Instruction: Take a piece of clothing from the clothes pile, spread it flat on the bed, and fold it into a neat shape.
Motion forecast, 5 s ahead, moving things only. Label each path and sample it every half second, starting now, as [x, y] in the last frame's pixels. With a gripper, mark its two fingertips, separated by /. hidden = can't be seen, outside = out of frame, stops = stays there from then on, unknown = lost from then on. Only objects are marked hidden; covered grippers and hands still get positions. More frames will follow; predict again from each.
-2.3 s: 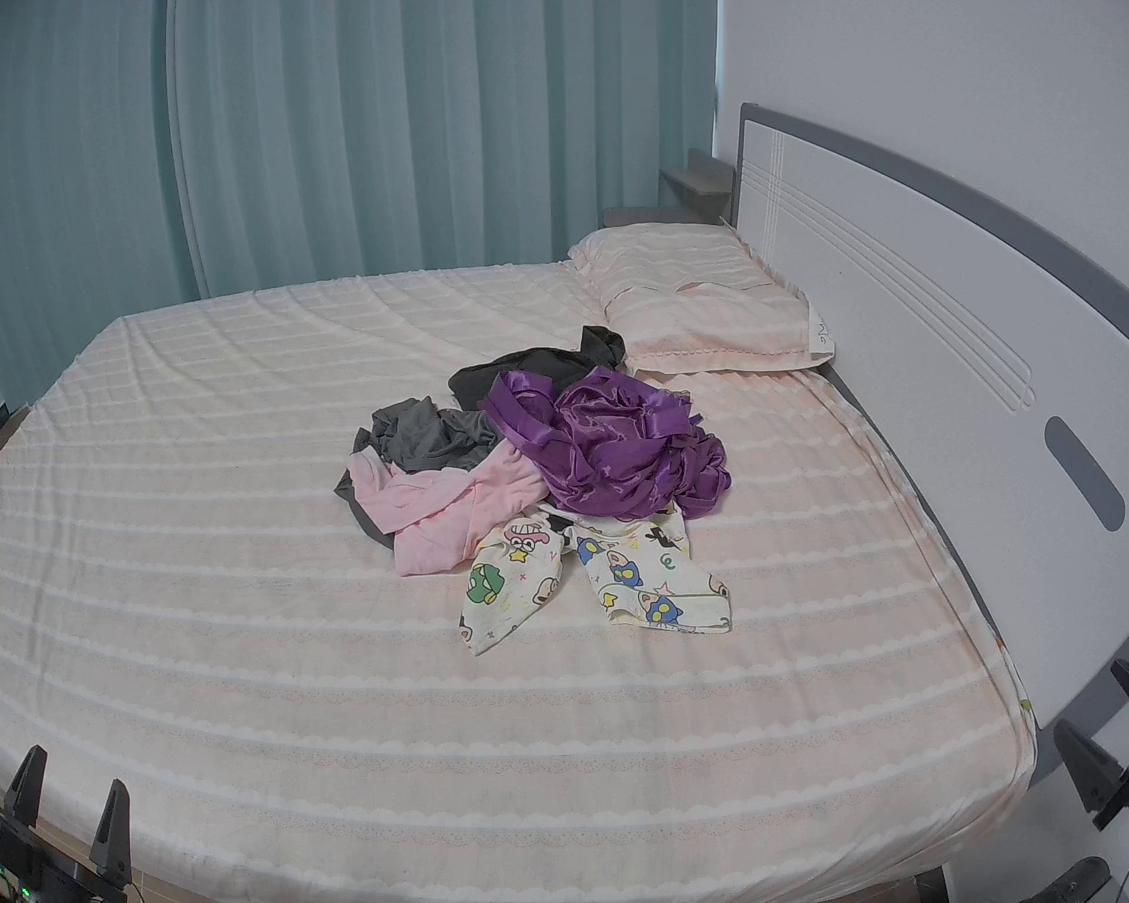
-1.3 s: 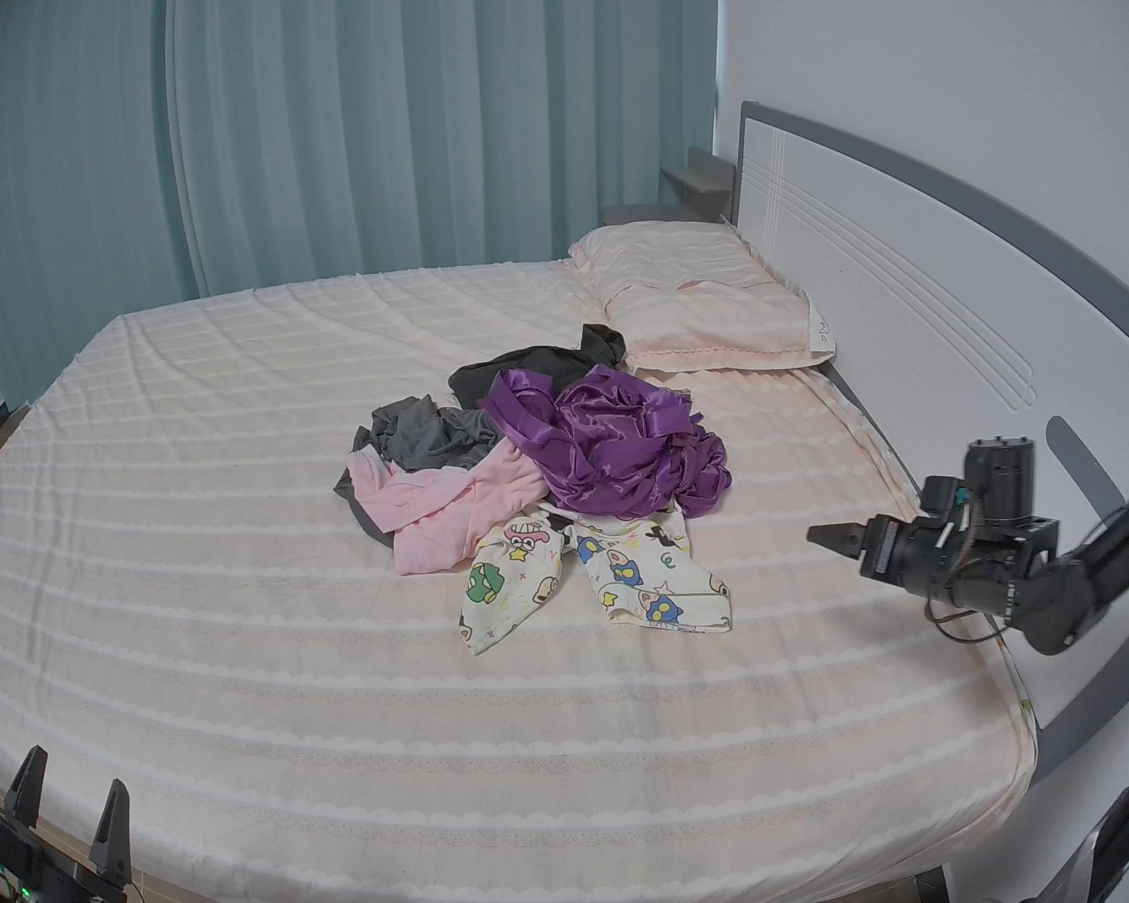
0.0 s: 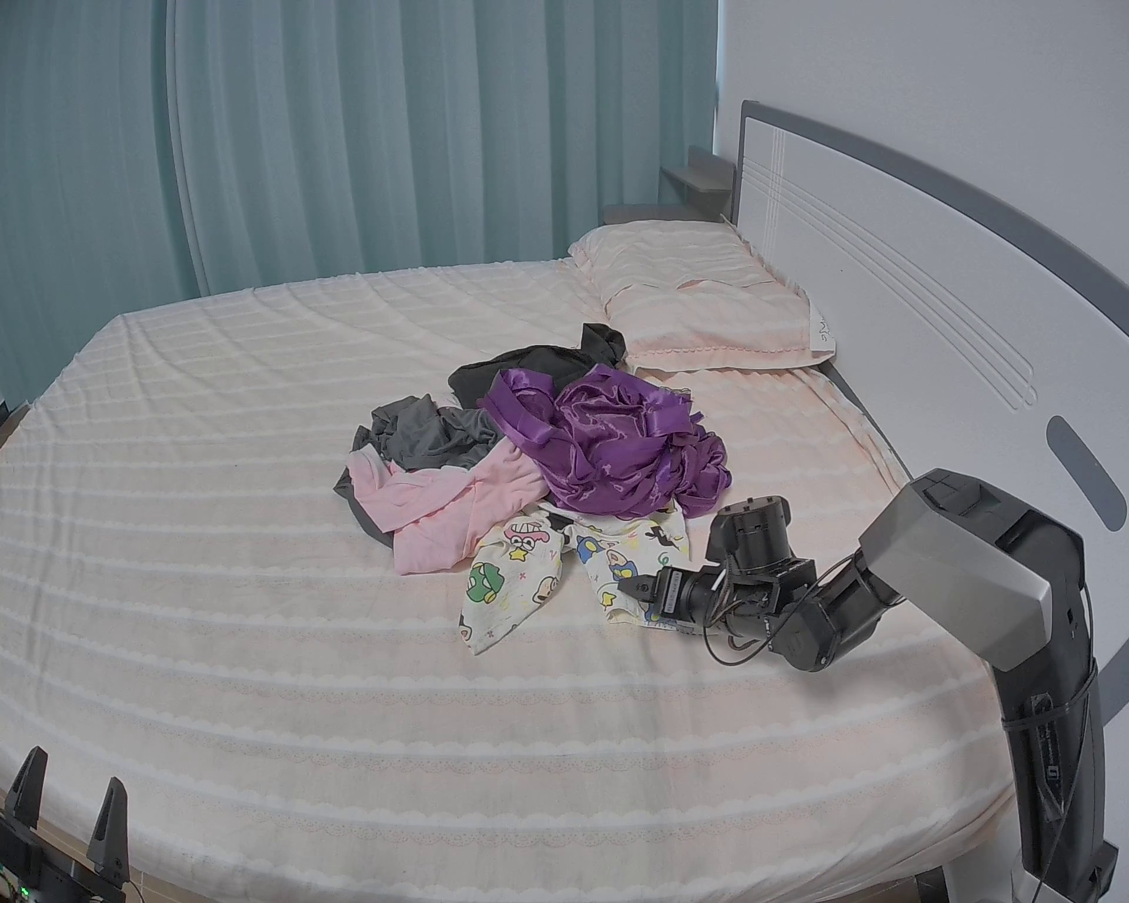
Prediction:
cartoon print pajama shirt: [591, 556] [591, 556] [588, 558] [599, 569] [637, 590] [676, 611] [689, 613] [701, 613] [716, 613] [710, 616] [667, 621]
robot's left gripper: [43, 751]/[117, 781] [43, 751]/[117, 781] [43, 751]/[117, 781] [47, 749]/[124, 787] [27, 656]/[96, 712] [207, 595]/[292, 655] [435, 624]/[537, 666] [516, 660]/[612, 687] [515, 662]/[594, 672] [520, 676]/[526, 676] [537, 557]/[544, 557]
robot's right gripper: [625, 583]/[691, 597] [628, 594]/[649, 596] [646, 602]/[653, 602] [693, 626]/[699, 627] [757, 628]/[761, 629] [829, 571]/[829, 573] [847, 559]/[847, 561] [857, 552]/[856, 554] [886, 511]/[883, 514] [878, 544]/[876, 547] [764, 480]/[767, 483]

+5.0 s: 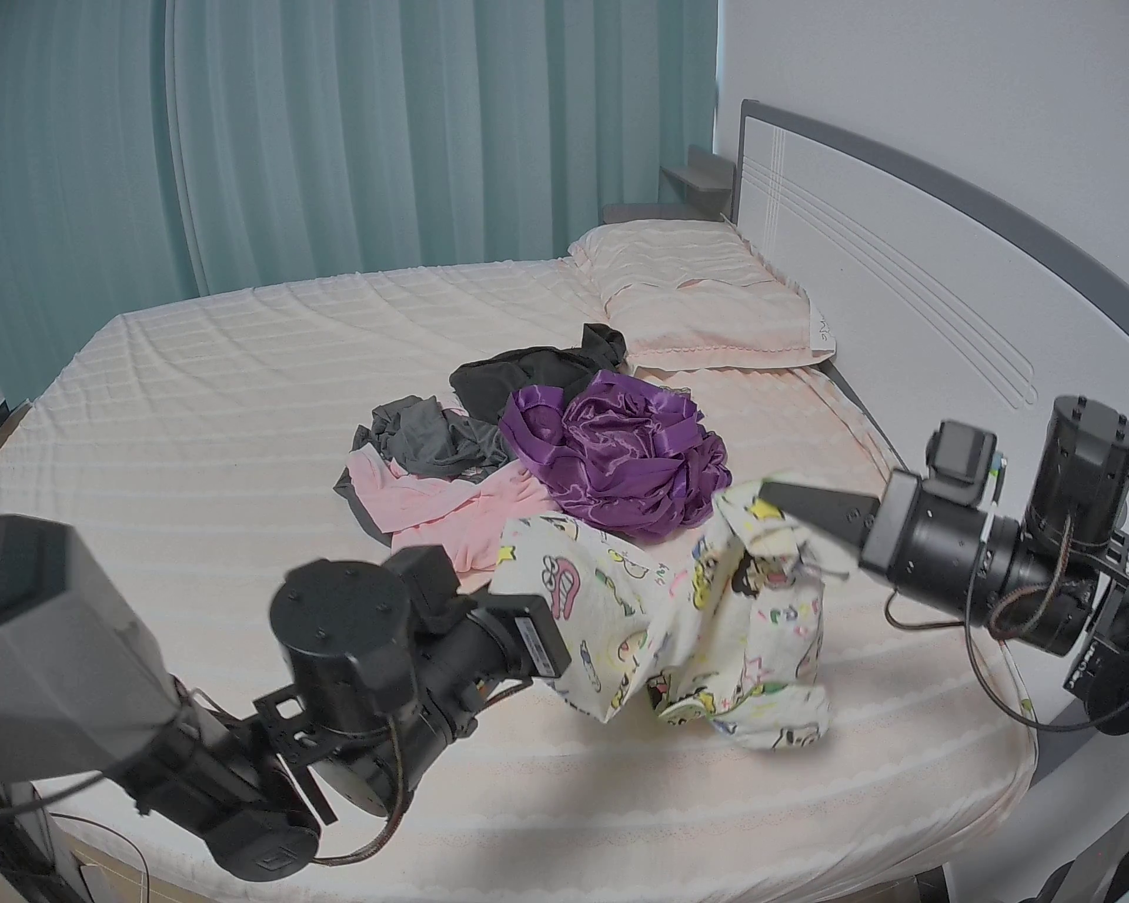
cartoon print pajama shirt: [667, 621] [632, 643] [603, 666] [599, 680] [594, 654] [590, 646] [586, 641] [589, 641] [596, 646] [596, 641] [606, 639]
robot's left gripper: [537, 557]/[544, 557] [458, 432]/[465, 429] [467, 592]/[474, 590] [460, 626]/[466, 625] [449, 612]/[456, 611] [443, 602]/[449, 600] [419, 576]/[425, 574] [393, 550]/[400, 548] [387, 547]/[394, 544] [375, 539]/[381, 537] [377, 539]/[384, 537]
robot's right gripper: [764, 480]/[767, 483] [748, 365]/[751, 371] [711, 526]/[714, 529] [708, 551]/[712, 553] [710, 550]/[714, 552] [712, 547]/[716, 549] [706, 532]/[710, 534] [680, 516]/[685, 518] [690, 502]/[696, 505] [692, 479]/[698, 483] [731, 462]/[736, 465]

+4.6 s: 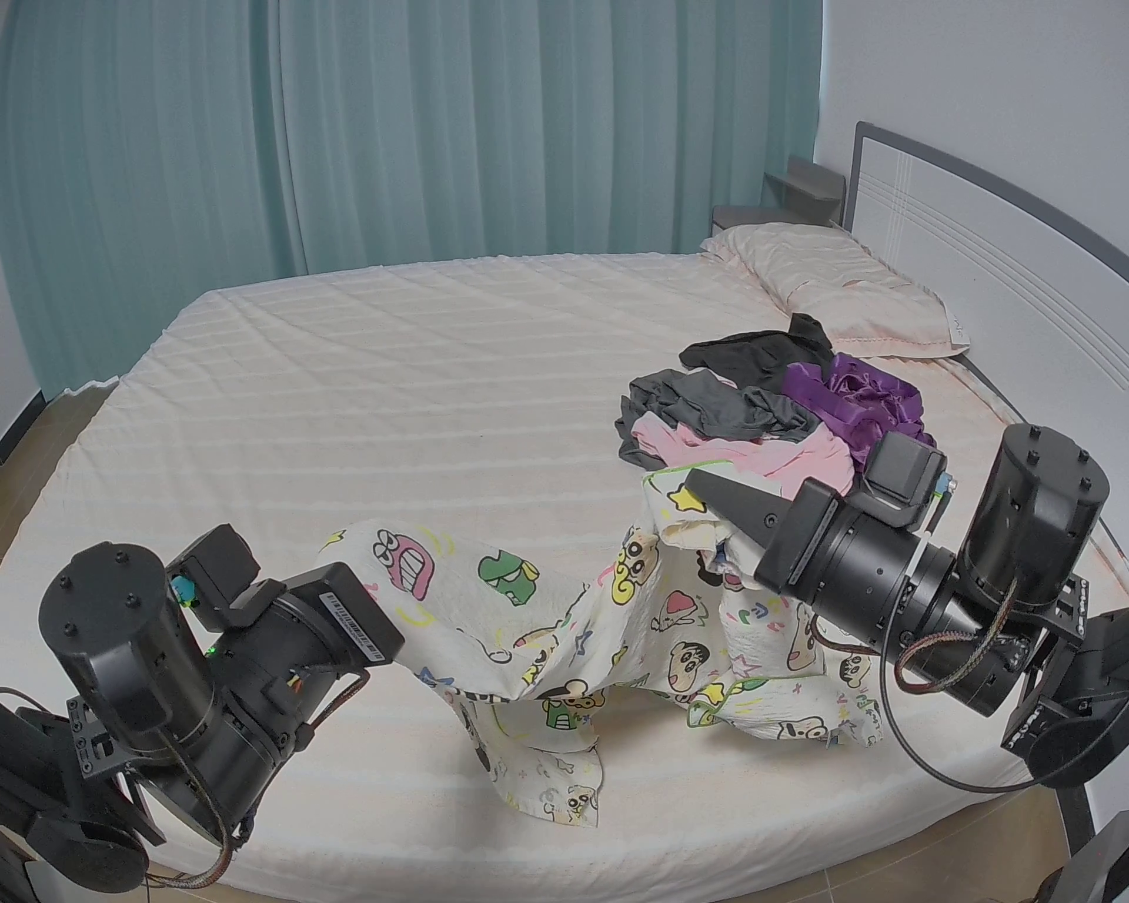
cartoon print pajama shirt: [596, 640] [609, 638] [617, 591] [643, 519] [626, 492] [597, 518] [587, 576] [581, 599] [580, 616] [580, 626] [580, 626]
robot's left gripper: [374, 538]/[380, 536] [377, 539]/[384, 536] [344, 503]/[350, 500] [255, 413]/[261, 409] [266, 370]/[272, 366] [332, 397]/[338, 394] [380, 444]/[385, 441] [364, 459]/[437, 420] [316, 478]/[381, 442] [328, 525]/[399, 499] [309, 562]/[381, 534]
robot's right gripper: [695, 477]/[701, 480] [738, 465]/[743, 469] [823, 424]/[825, 428] [971, 273]/[968, 280] [858, 192]/[860, 199] [780, 251]/[785, 255] [739, 341]/[744, 344] [699, 353]/[750, 388] [728, 397]/[783, 438] [746, 462]/[801, 500] [769, 534]/[825, 569]

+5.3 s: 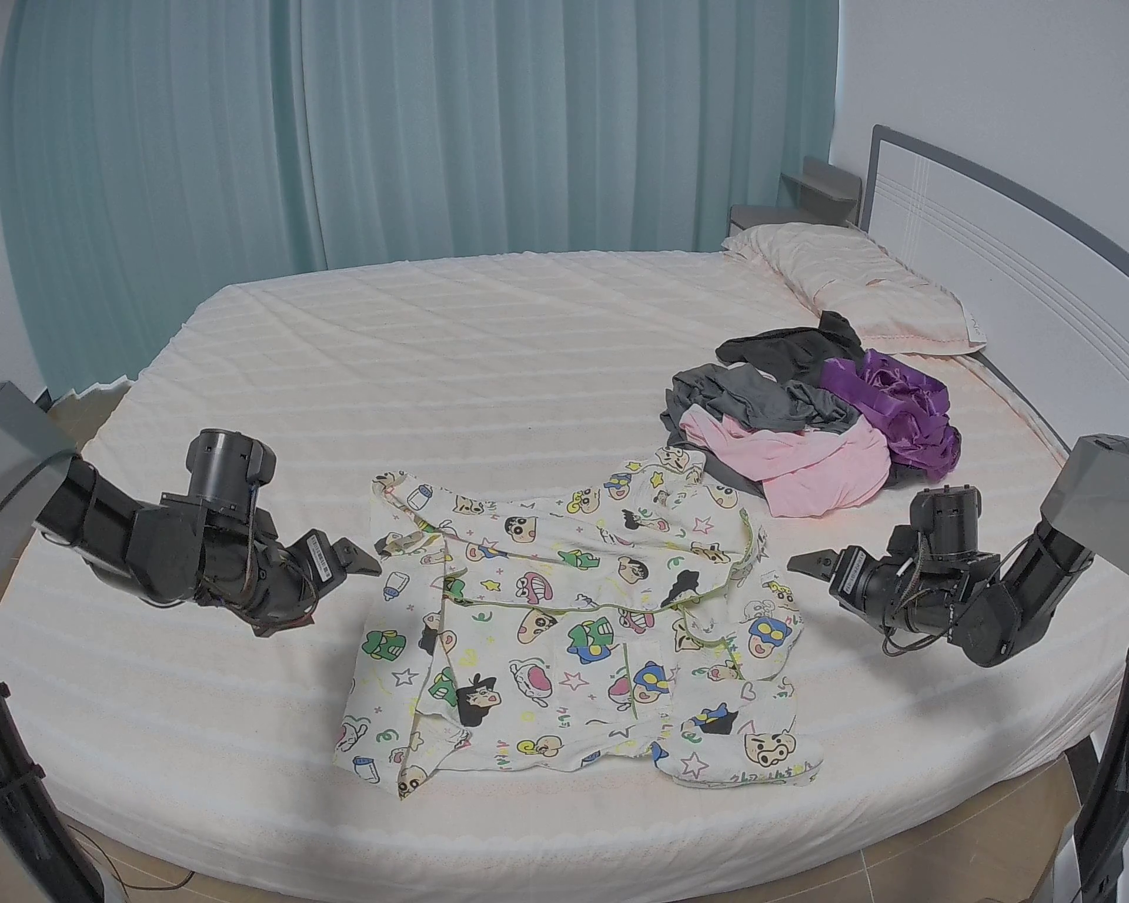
robot's left gripper: [311, 618]/[377, 572] [332, 640]/[388, 575] [335, 644]/[391, 578] [334, 648]/[391, 584] [340, 655]/[398, 592] [390, 657]/[449, 596] [457, 643]/[505, 575] [437, 641]/[491, 581] [322, 601]/[383, 552] [306, 591]/[356, 535] [450, 651]/[506, 588]
robot's right gripper: [792, 564]/[842, 602] [774, 559]/[817, 599] [783, 592]/[785, 594] [843, 550]/[845, 552] [846, 564]/[853, 571] [841, 570]/[881, 614] [856, 562]/[893, 613] [857, 563]/[893, 614] [857, 566]/[893, 616] [852, 572]/[889, 621] [846, 578]/[884, 627]

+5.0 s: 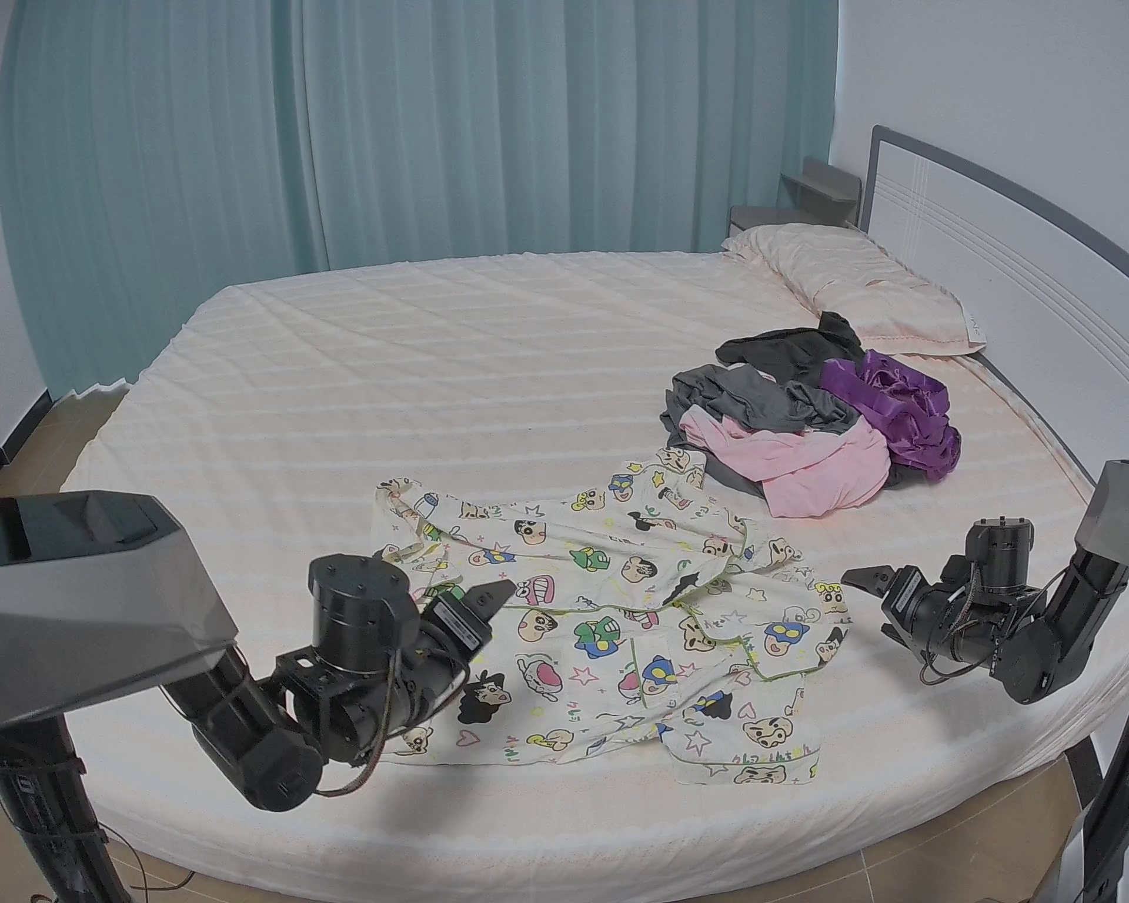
cartoon print pajama shirt: [587, 626] [587, 626] [586, 626] [582, 628] [579, 630] [579, 630] [579, 600] stops
robot's left gripper: [450, 651]/[506, 588] [449, 723]/[516, 673] [331, 699]/[395, 653] [212, 668]/[254, 610] [248, 708]/[294, 653] [272, 752]/[319, 698] [287, 737]/[334, 680] [299, 701]/[338, 651] [309, 690]/[311, 687] stops
robot's right gripper: [846, 578]/[884, 627] [844, 578]/[883, 626] [845, 576]/[883, 625] [846, 575]/[884, 624] [830, 601]/[874, 644] [824, 675]/[873, 707] [812, 693]/[864, 722] [808, 689]/[859, 718] [782, 717]/[842, 722] [765, 730]/[797, 724] [812, 727]/[815, 726]

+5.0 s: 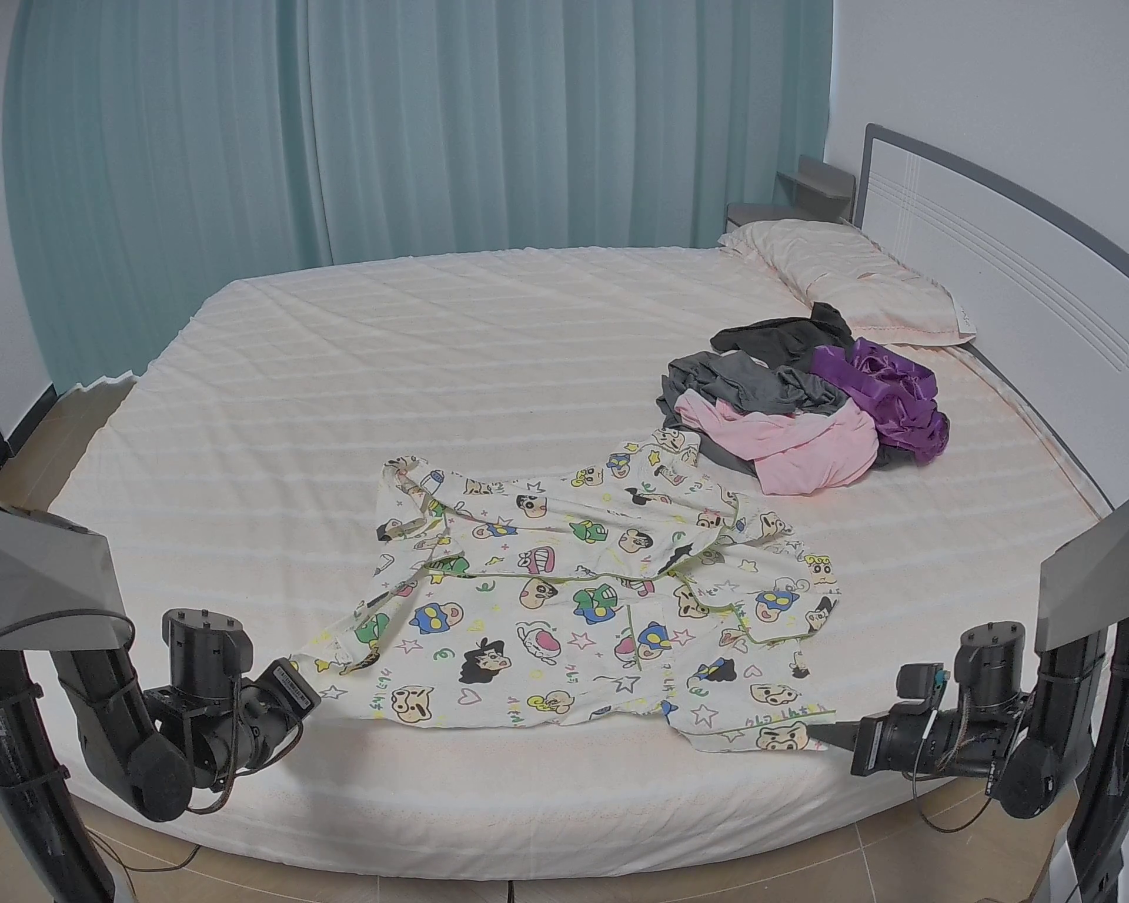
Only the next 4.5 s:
cartoon print pajama shirt: [580, 598] [575, 566] [577, 605] [577, 629] [575, 635] [575, 655] [575, 689] [575, 723] stops
robot's left gripper: [305, 694]/[308, 691] [273, 611]/[275, 607] [292, 720]/[296, 718] [301, 777]/[305, 775] [257, 789]/[325, 760] [236, 706]/[297, 666] [247, 658]/[300, 604] [259, 667]/[313, 615] [330, 651]/[381, 593] [350, 657]/[403, 600]
robot's right gripper: [812, 727]/[815, 726] [869, 642]/[872, 643] [868, 701]/[870, 701] [858, 763]/[861, 763] [838, 756]/[890, 750] [847, 701]/[892, 713] [857, 662]/[898, 683] [855, 665]/[896, 686] stops

